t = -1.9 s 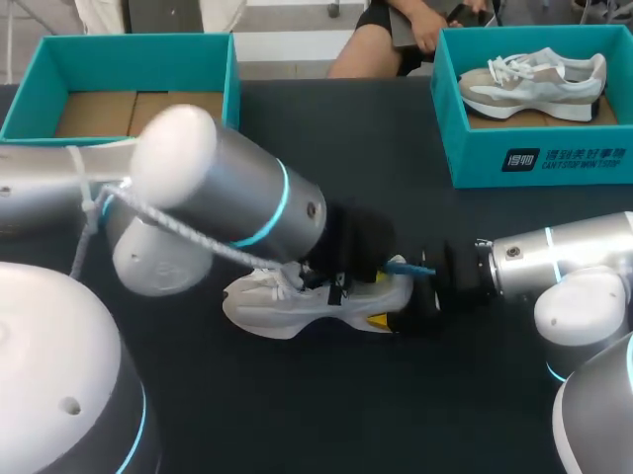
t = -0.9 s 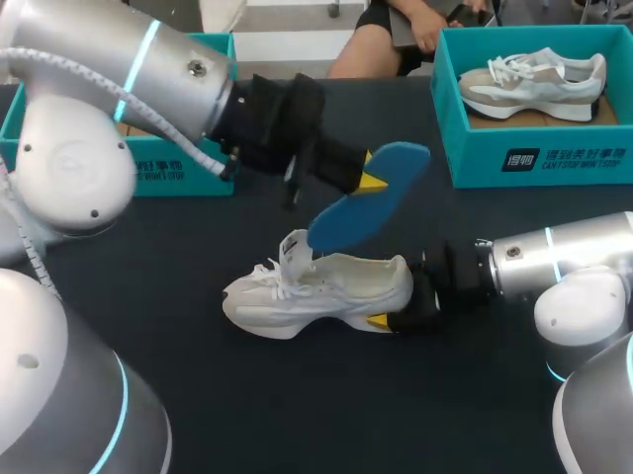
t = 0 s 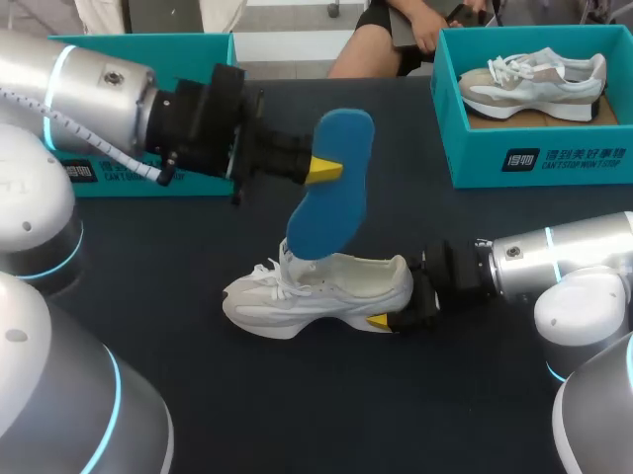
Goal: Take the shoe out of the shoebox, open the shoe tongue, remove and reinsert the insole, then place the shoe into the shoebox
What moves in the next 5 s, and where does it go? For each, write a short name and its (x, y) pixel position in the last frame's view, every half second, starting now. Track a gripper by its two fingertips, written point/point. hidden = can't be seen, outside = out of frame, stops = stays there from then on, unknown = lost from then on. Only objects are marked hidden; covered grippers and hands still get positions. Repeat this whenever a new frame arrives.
blue and black insole: (332, 187) (343, 175) (353, 164) (362, 157) (365, 169) (368, 178) stops
robot's left gripper: (341, 171)/(341, 174) (351, 142)/(351, 144) (358, 108)/(357, 107) (363, 98)/(363, 96) (368, 119)/(368, 118) stops
robot's right gripper: (368, 323)/(368, 285) (368, 323)/(368, 285) (368, 323)/(368, 285) (368, 323)/(368, 285) (368, 323)/(368, 285) (368, 323)/(368, 285) (377, 318)/(380, 274) (386, 308)/(391, 266) (385, 305)/(392, 263) (385, 288)/(387, 243) (387, 278)/(386, 231)

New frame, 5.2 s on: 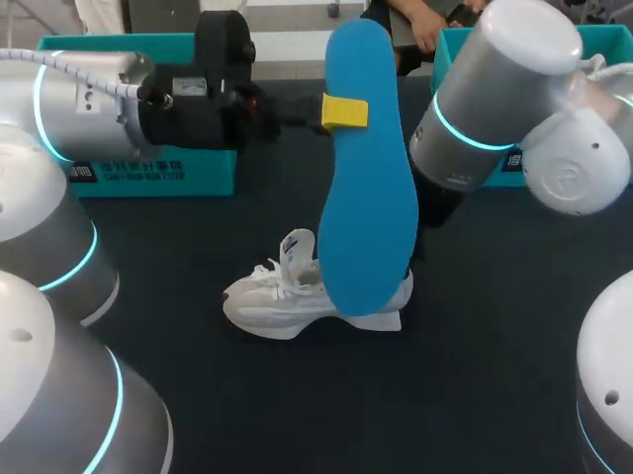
white sneaker: (318, 293) (318, 293) (318, 293) (318, 293) (314, 285) (331, 264) (343, 250) (345, 255) (344, 265) (343, 271) (343, 271)
robot's right gripper: (387, 281)/(385, 234) (382, 281)/(380, 236) (360, 280)/(357, 238) (348, 284)/(347, 265) (346, 277)/(346, 276) (367, 272)/(368, 271) (373, 272)/(374, 271) (376, 278)/(378, 278) (369, 292)/(370, 292) (352, 288)/(371, 289) (359, 263)/(403, 270)

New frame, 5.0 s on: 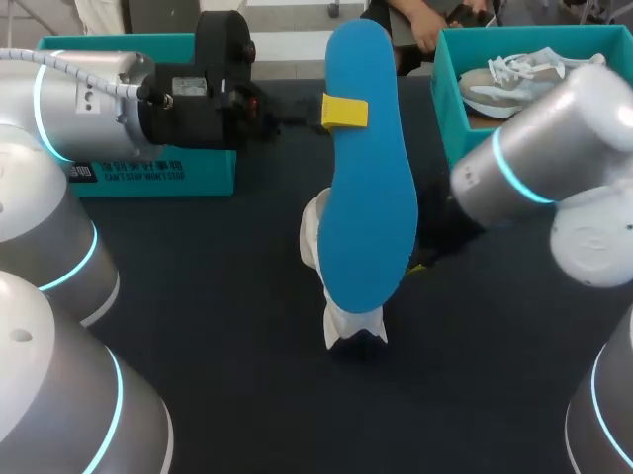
blue and black insole: (368, 175) (368, 175) (368, 175) (368, 175) (368, 175) (363, 173) (342, 163) (333, 158) (328, 169) (325, 184) (325, 193)
robot's left gripper: (367, 119)/(367, 118) (367, 119)/(367, 118) (367, 119)/(367, 118) (367, 119)/(367, 118) (367, 119)/(367, 118) (368, 126)/(367, 125) (338, 140)/(337, 141) (336, 150)/(335, 153) (329, 164)/(328, 168) (317, 194)/(317, 197) (314, 205)/(314, 207)
robot's right gripper: (359, 263)/(403, 270) (373, 251)/(412, 263) (376, 211)/(401, 235) (407, 189)/(416, 220) (418, 172)/(426, 208) stops

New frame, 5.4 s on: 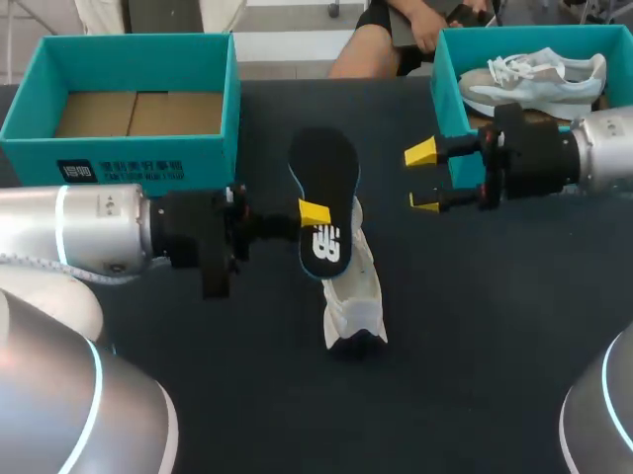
blue and black insole: (324, 200) (357, 209) (381, 208) (379, 206) (386, 209) (382, 219) (378, 225) (378, 221) stops
robot's left gripper: (328, 221)/(327, 223) (362, 235)/(361, 236) (385, 234)/(385, 235) (383, 240)/(382, 241) (369, 222)/(362, 239) (341, 202)/(319, 237) (358, 178)/(320, 215) (370, 179)/(322, 213) (371, 174)/(314, 201) (379, 165)/(318, 184) (382, 168)/(319, 179)
robot's right gripper: (406, 167)/(411, 203) (374, 175)/(376, 201) (367, 185)/(367, 193) (371, 187)/(371, 189) (377, 191)/(377, 193) (375, 199)/(374, 201) (369, 209)/(369, 211) (367, 201)/(367, 203) stops

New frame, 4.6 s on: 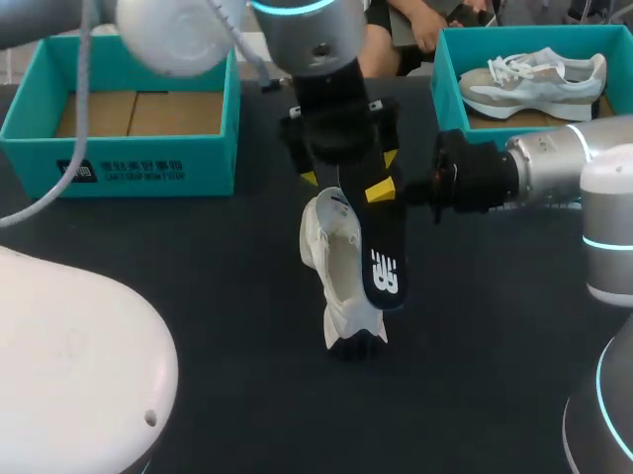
blue and black insole: (376, 221) (376, 217) (376, 216) (378, 217) (383, 215) (386, 215) (387, 213) (383, 214) (371, 218) (366, 221) (363, 222)
robot's left gripper: (380, 166)/(319, 183) (382, 168)/(320, 179) (392, 165)/(330, 175) (402, 144)/(340, 159) (376, 147)/(318, 170) (349, 140)/(303, 176) (346, 141)/(308, 182) (339, 161)/(316, 205) (340, 167)/(325, 210) (353, 177)/(348, 197) (366, 181)/(364, 194)
robot's right gripper: (366, 203)/(366, 205) (367, 199)/(367, 201) (367, 199)/(367, 201) (368, 199)/(368, 201) (374, 196)/(374, 198) (377, 196)/(377, 198) (378, 197)/(378, 199) (377, 200)/(377, 202) (364, 198)/(364, 200) (354, 201)/(354, 203) (351, 202)/(351, 204)

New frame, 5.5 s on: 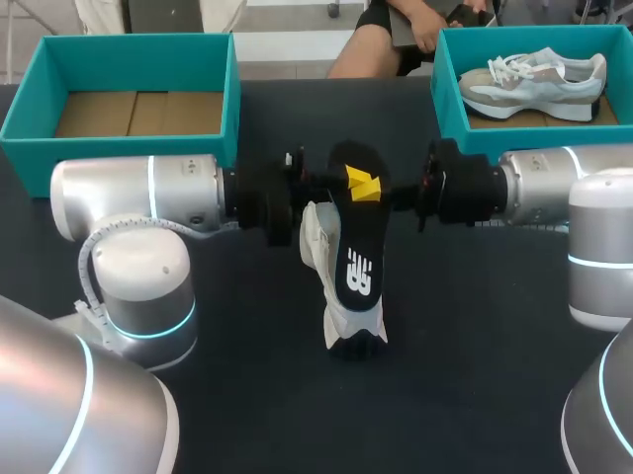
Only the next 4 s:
blue and black insole: (360, 224) (348, 228) (336, 231) (323, 235) (321, 245) (318, 256) (320, 268) (327, 285) (335, 302)
robot's left gripper: (370, 186)/(369, 189) (360, 186)/(359, 189) (344, 197)/(344, 201) (338, 198)/(338, 202) (338, 198)/(338, 202) (341, 206)/(341, 210) (336, 253)/(336, 257) (345, 277)/(345, 281) (354, 282)/(354, 286)
robot's right gripper: (351, 202)/(351, 204) (366, 204)/(368, 227) (395, 204)/(408, 214) (397, 208)/(416, 206) (399, 224)/(418, 195) (400, 248)/(413, 200) (403, 273)/(394, 221) (397, 301)/(387, 250) (396, 306)/(388, 255)

